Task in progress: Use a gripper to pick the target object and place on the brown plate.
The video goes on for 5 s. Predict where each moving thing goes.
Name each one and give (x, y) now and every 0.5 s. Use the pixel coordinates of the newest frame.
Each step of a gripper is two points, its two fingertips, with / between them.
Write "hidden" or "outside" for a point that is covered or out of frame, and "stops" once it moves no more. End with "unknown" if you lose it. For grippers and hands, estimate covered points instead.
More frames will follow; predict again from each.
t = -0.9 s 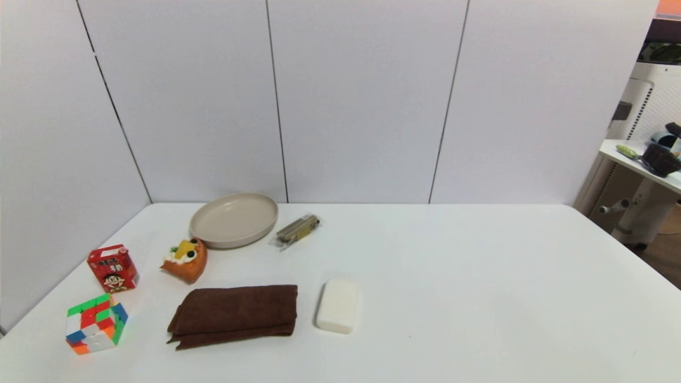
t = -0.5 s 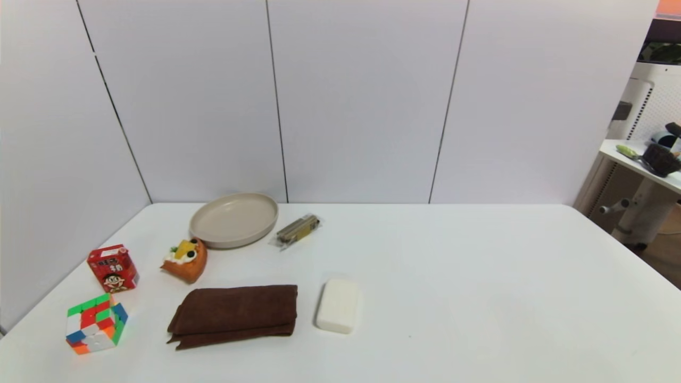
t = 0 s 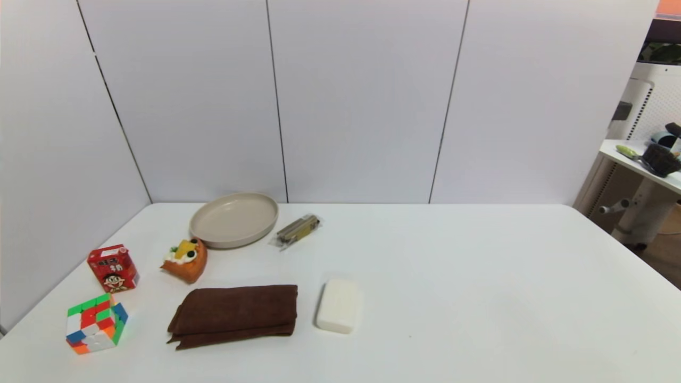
brown folded towel: (234, 315) (234, 315) (234, 315) (234, 315) (234, 315) (234, 315) (234, 315) (232, 316) (234, 270) (236, 213) (241, 183)
robot's left gripper: outside (16, 296)/(87, 342) (178, 223)/(180, 292) (242, 268)/(228, 330) (251, 279)/(245, 334) (253, 287)/(247, 340) (253, 291)/(247, 343) (251, 301)/(247, 332) (251, 297)/(251, 305) (257, 202)/(258, 209) (247, 166)/(250, 171)

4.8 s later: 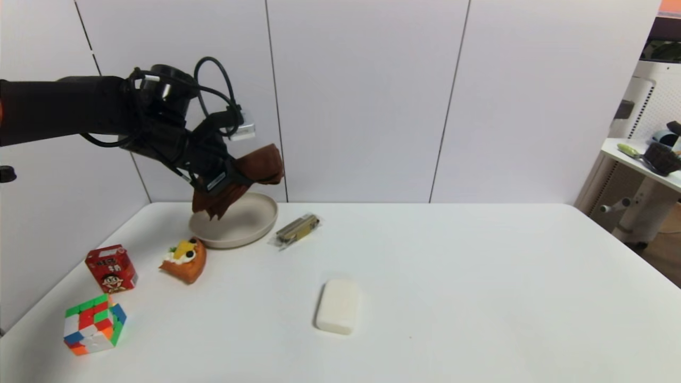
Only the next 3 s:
brown folded towel: (237, 179) (246, 190) (254, 202) (257, 206) stops
robot's left gripper: (249, 172)/(251, 178) (244, 167)/(250, 180) (237, 167)/(248, 191) (206, 170)/(221, 200) (117, 245)/(150, 287) (29, 353)/outside outside

